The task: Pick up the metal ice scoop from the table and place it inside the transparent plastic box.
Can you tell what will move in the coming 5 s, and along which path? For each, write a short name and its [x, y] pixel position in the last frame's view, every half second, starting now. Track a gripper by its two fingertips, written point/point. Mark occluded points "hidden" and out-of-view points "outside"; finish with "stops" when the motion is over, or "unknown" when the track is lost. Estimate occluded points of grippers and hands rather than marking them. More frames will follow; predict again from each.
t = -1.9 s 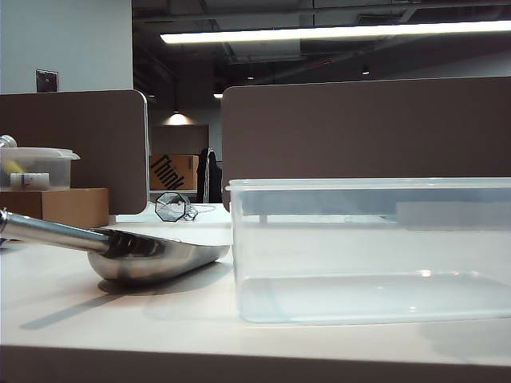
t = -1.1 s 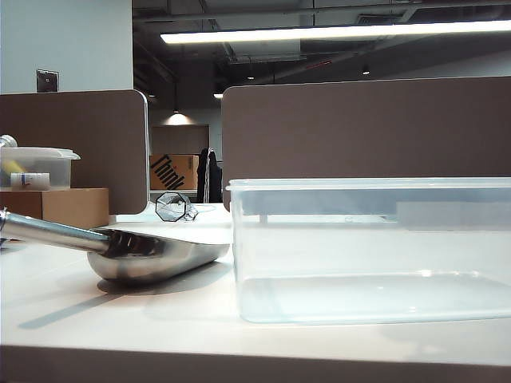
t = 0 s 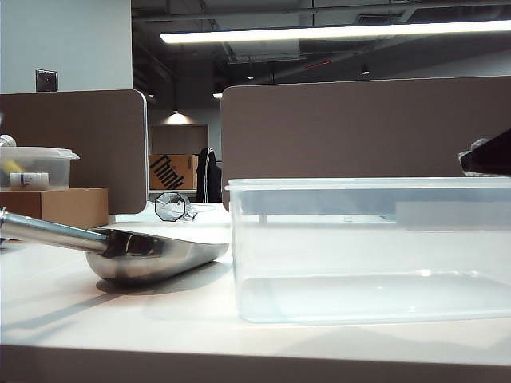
metal ice scoop: [132, 252] [132, 252] [132, 252] [133, 235] [166, 136] [278, 84] [355, 95] [379, 143] [384, 184] [386, 222] [388, 251]
robot's left gripper: outside outside/[58, 160] [12, 255]/[81, 233] [47, 247]/[55, 244] [72, 112]/[77, 109] [163, 84]/[165, 80] [244, 100]/[247, 98] [275, 137]/[277, 134] [275, 172]/[281, 168] [279, 130]/[288, 122] outside
robot's right gripper: [460, 165]/[460, 165] [460, 164]/[460, 164] [461, 164]/[461, 164] [461, 165]/[461, 165] [499, 140]/[499, 140] outside outside outside outside outside outside

